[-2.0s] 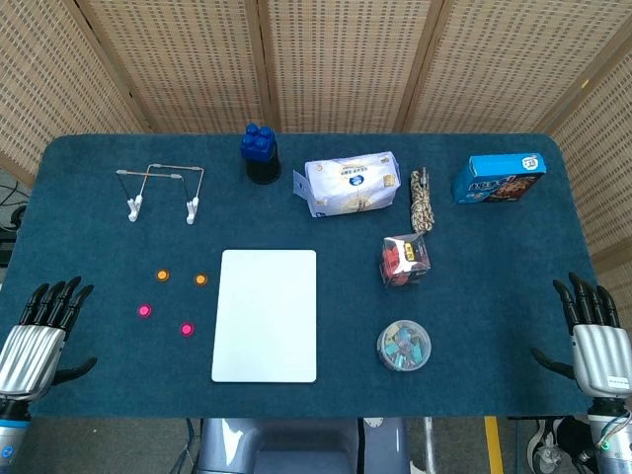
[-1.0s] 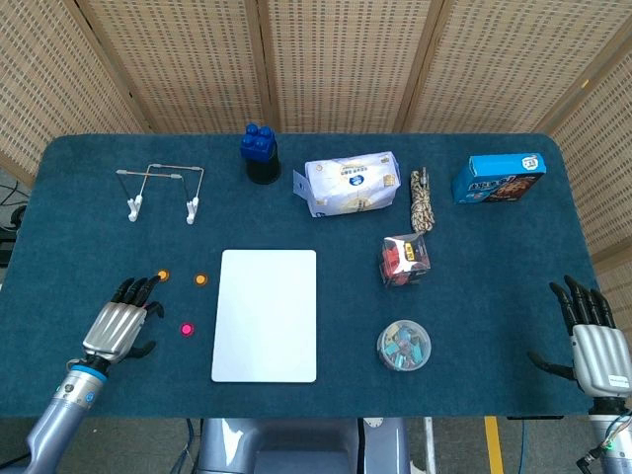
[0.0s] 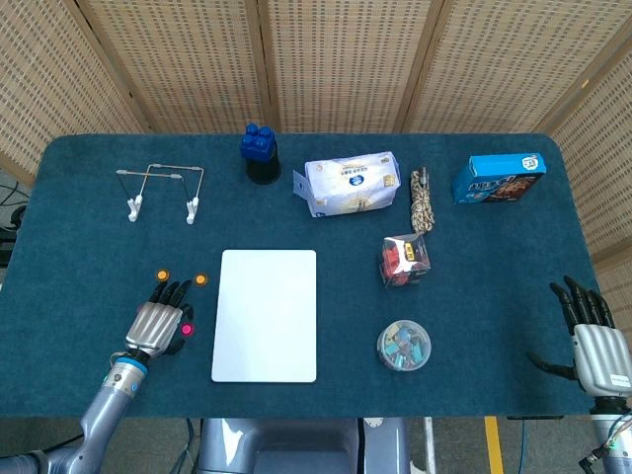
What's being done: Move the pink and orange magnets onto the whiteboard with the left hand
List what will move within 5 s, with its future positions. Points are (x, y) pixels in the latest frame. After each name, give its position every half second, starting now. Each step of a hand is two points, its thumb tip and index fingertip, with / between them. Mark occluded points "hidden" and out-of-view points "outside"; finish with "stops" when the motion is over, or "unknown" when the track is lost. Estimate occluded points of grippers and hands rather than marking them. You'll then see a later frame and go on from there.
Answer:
pink round magnet: (187, 329) (186, 328) (192, 329) (221, 338) (221, 338) (221, 338) (221, 338) (221, 338) (221, 338) (221, 338) hidden
pink round magnet: (144, 310) (144, 310) hidden (144, 310) hidden (144, 310) (144, 310) (144, 310) (156, 312) (215, 314) (253, 333)
left robot hand: (184, 340)/(191, 319) (184, 340)/(191, 320) (190, 338)/(197, 318) (207, 345)/(223, 307) (160, 317)/(170, 288) (146, 318)/(152, 291) (143, 320)/(148, 297) (141, 319)/(145, 299) (155, 320)/(159, 304) (213, 323)/(219, 306) (250, 342)/(257, 325)

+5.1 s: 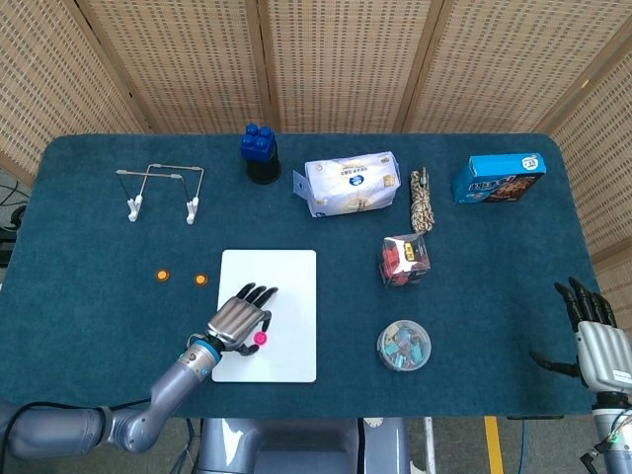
orange round magnet: (200, 279) (200, 279) (200, 279) (200, 279) (201, 280) (209, 284) (227, 294) stops
left robot hand: (257, 347)/(264, 330) (229, 319)/(248, 279) (201, 290)/(210, 266) (199, 290)/(205, 271) (201, 288)/(205, 272) (208, 292)/(213, 276) (212, 295)/(220, 264) (190, 290)/(198, 258) (166, 285)/(170, 264) stops

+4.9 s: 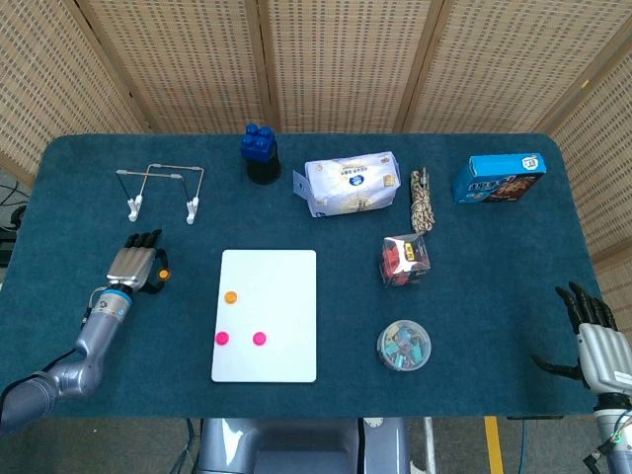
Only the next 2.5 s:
orange round magnet: (164, 275) (171, 277) (241, 288) (253, 296) (261, 299) (263, 298)
left robot hand: (162, 282)/(165, 267) (170, 285)/(173, 269) (239, 297)/(243, 281) (251, 305)/(255, 289) (258, 308)/(264, 287) (251, 305)/(265, 265)

